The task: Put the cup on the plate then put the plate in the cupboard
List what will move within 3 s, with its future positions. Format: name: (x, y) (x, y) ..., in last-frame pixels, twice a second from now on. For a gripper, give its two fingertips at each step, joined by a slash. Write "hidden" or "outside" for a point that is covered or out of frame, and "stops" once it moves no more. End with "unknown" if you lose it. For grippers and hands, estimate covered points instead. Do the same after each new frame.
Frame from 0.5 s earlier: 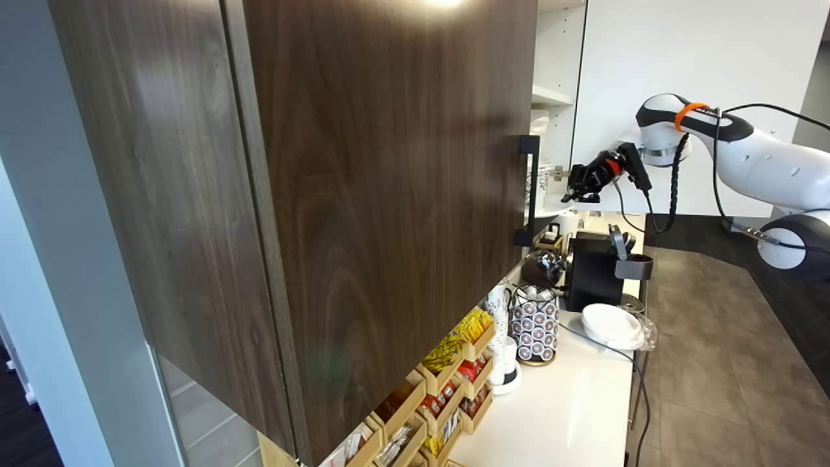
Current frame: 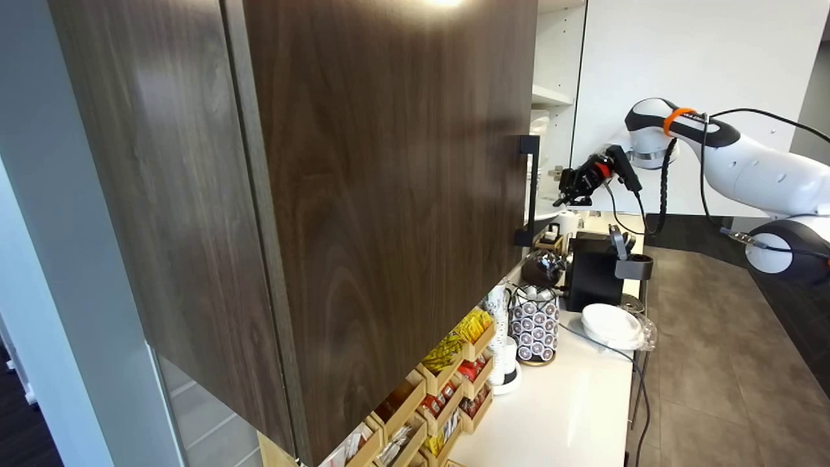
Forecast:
gripper: (556, 210)/(555, 209) (550, 210)/(549, 209) (554, 215)/(546, 203) (572, 204)/(557, 181) (584, 184)/(575, 164) (593, 163)/(590, 150) (596, 150)/(594, 140)

